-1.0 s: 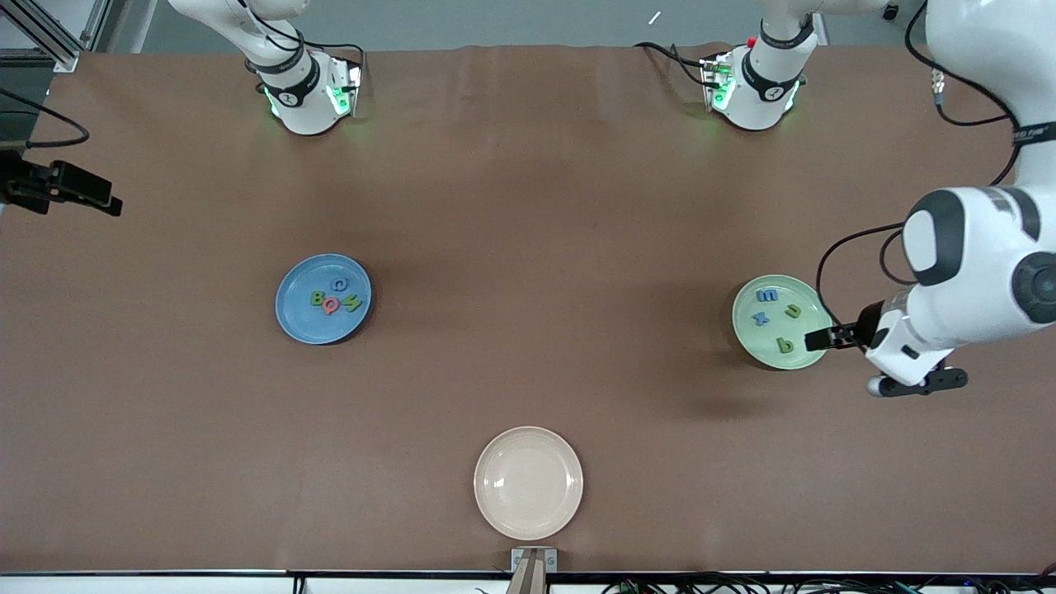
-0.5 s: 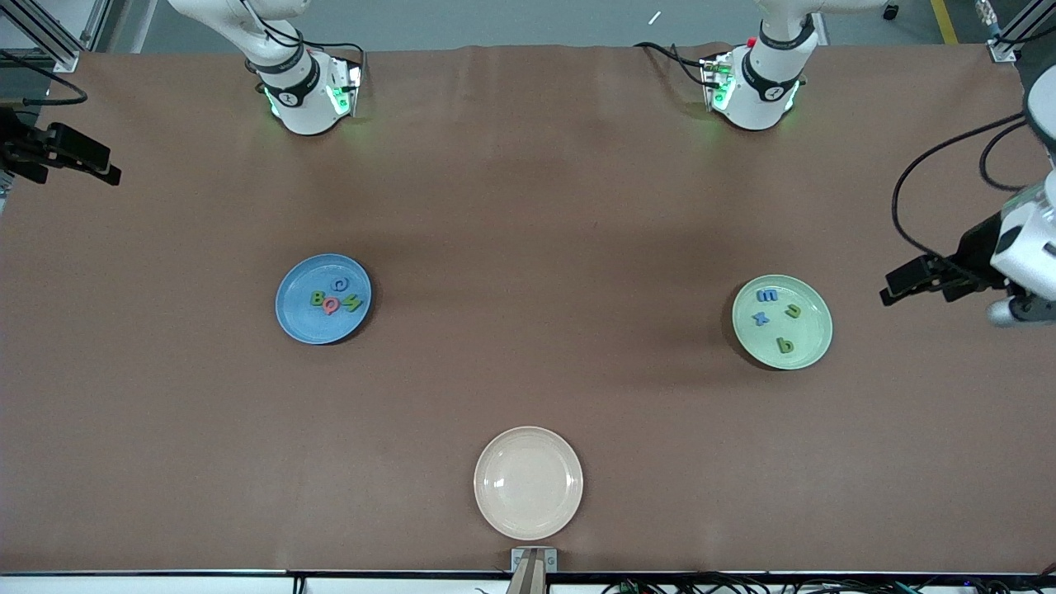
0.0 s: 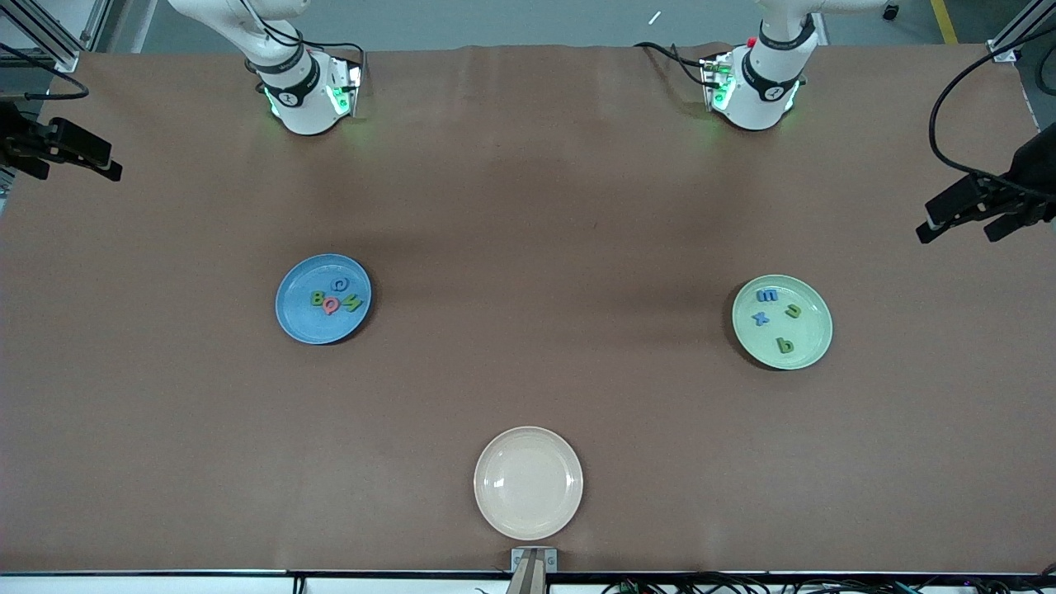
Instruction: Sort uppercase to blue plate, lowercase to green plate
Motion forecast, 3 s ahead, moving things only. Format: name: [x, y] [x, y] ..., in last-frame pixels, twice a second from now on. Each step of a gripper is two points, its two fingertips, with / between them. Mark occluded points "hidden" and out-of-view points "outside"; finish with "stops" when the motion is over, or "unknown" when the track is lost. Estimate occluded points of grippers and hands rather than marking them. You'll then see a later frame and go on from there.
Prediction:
robot's left gripper: [921, 239]/[984, 237] [935, 217]/[1000, 215] [922, 216]/[987, 216] [916, 225]/[981, 226] [922, 257]/[987, 256] [910, 222]/[978, 222] [915, 211]/[984, 211]

